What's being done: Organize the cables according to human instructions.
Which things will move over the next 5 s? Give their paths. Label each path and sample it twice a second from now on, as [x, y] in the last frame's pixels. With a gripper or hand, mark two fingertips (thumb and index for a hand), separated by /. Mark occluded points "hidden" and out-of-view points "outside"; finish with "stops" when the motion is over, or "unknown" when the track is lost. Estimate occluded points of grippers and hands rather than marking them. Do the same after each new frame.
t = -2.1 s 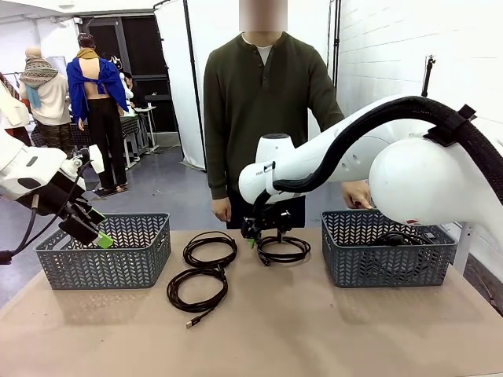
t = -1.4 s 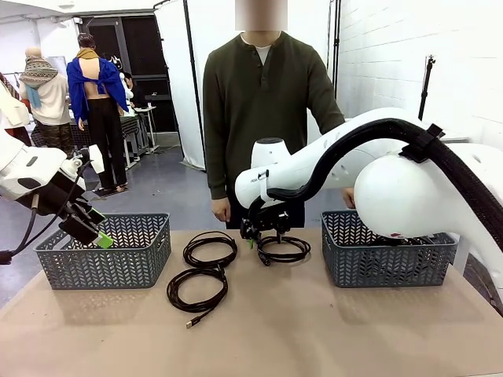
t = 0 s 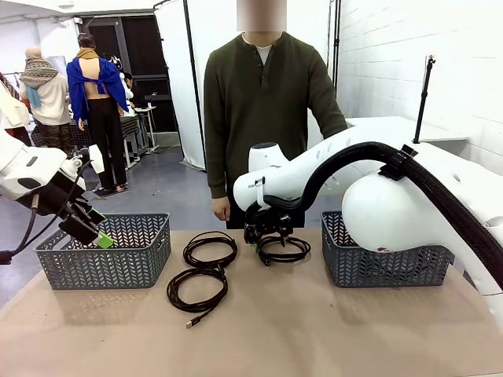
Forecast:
black coiled power cable: [284, 250] [284, 250] [287, 249] [290, 249] [285, 246] [269, 237] [267, 233] [270, 230] [272, 228] [290, 203] [322, 189]
hand on the right: outside outside outside outside outside [353, 207]/[368, 209] [339, 209]/[352, 210] [323, 210]/[331, 211] [306, 212]/[311, 212] [307, 217]/[312, 217] [307, 217]/[311, 218]
robot's right gripper: [282, 245]/[256, 250] [282, 249]/[257, 254] [274, 252]/[261, 255] [269, 253]/[265, 253] [266, 246]/[262, 247] [255, 237]/[252, 238] [269, 233]/[268, 235] [270, 234]/[268, 236] [270, 229]/[269, 231] [294, 201]/[294, 204] [333, 185]/[335, 187]

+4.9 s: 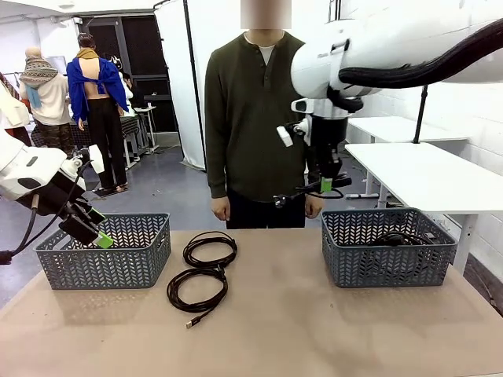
black coiled power cable: [316, 189] [346, 186] [344, 187] [354, 186] [375, 192] [387, 202] [384, 209] [384, 231] [384, 254] stops
robot's right gripper: [326, 187]/[327, 189] [352, 182]/[354, 184] [350, 183]/[352, 185] [358, 183]/[360, 185] [386, 186]/[388, 188] [395, 196]/[397, 199] [392, 203]/[394, 206] [391, 208]/[393, 211] [390, 205]/[394, 212] [387, 196]/[396, 211] [386, 194]/[396, 211]

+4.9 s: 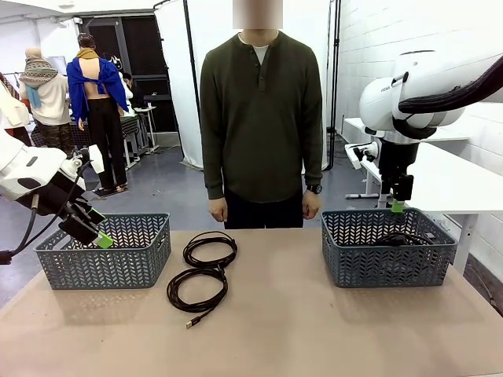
hand on the left: [226, 221]/[221, 221] [226, 221]/[221, 221] [226, 221]/[222, 221] [227, 220]/[222, 220] [228, 219]/[223, 219] [231, 219]/[226, 219] [237, 218]/[233, 218] [247, 216]/[242, 216] [247, 215]/[242, 215] [246, 215]/[241, 216] [242, 218]/[237, 219]
robot's right gripper: [386, 194]/[396, 211] [386, 194]/[396, 211] [377, 194]/[382, 211] [357, 202]/[355, 221] [344, 225]/[339, 246] [338, 233]/[333, 255] stops

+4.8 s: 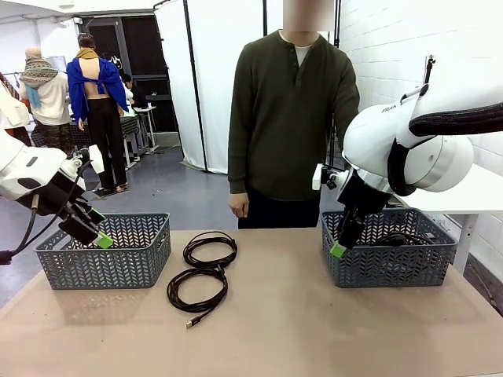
hand on the left: [245, 217]/[240, 218] [237, 220]/[233, 220] [232, 222]/[227, 222] [230, 222]/[226, 222] [229, 222]/[224, 222] [228, 222]/[223, 222] [228, 222]/[223, 222] [227, 222]/[222, 222] outside outside outside
robot's right gripper: [340, 233]/[335, 254] [322, 236]/[310, 254] [284, 246]/[259, 257] [266, 253]/[240, 265] [267, 252]/[240, 266] [267, 252]/[240, 266] [264, 251]/[236, 263] [242, 256]/[208, 264] [241, 263]/[207, 271] stops

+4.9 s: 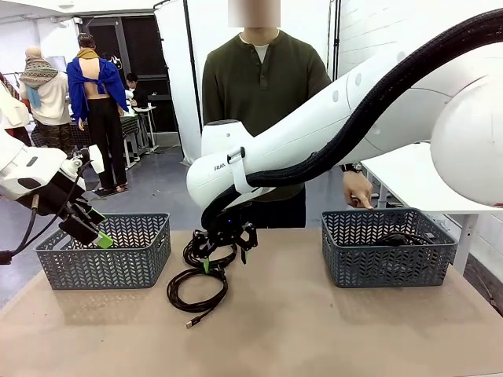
robot's right gripper: [242, 262]/[208, 268] [242, 270]/[207, 273] [248, 275]/[215, 278] [248, 278]/[215, 279] [248, 278]/[215, 279] [247, 277]/[214, 278] [248, 274]/[216, 274] [250, 277]/[218, 278] [252, 281]/[220, 282] [253, 284]/[221, 286] [252, 288]/[223, 290]

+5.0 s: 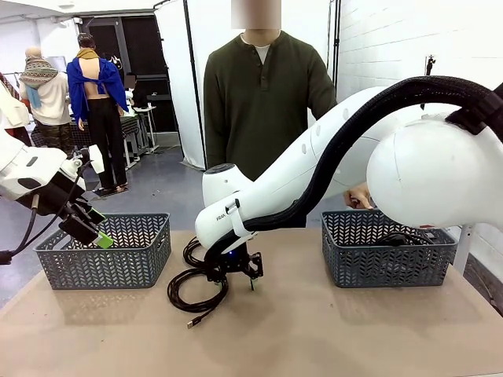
black coiled USB cable: [199, 291] [205, 290] [211, 284] [219, 270] [227, 256] [250, 247] [259, 247] [267, 243] [299, 224] [338, 208] [353, 204]
hand on the right: [353, 207]/[372, 209] [353, 207]/[372, 209] [349, 207]/[367, 209] [339, 207]/[353, 209] [329, 207]/[340, 210] [304, 213]/[310, 215] [303, 214]/[309, 215] [304, 215]/[310, 216] stops
robot's right gripper: [252, 288]/[223, 290] [240, 289]/[228, 289] [237, 289]/[233, 289] [238, 276]/[233, 276] [255, 248]/[251, 249] [270, 235]/[267, 237] [275, 237]/[273, 238] [275, 236]/[273, 238] [307, 211]/[305, 213] [339, 196]/[339, 198] [348, 193]/[348, 195]

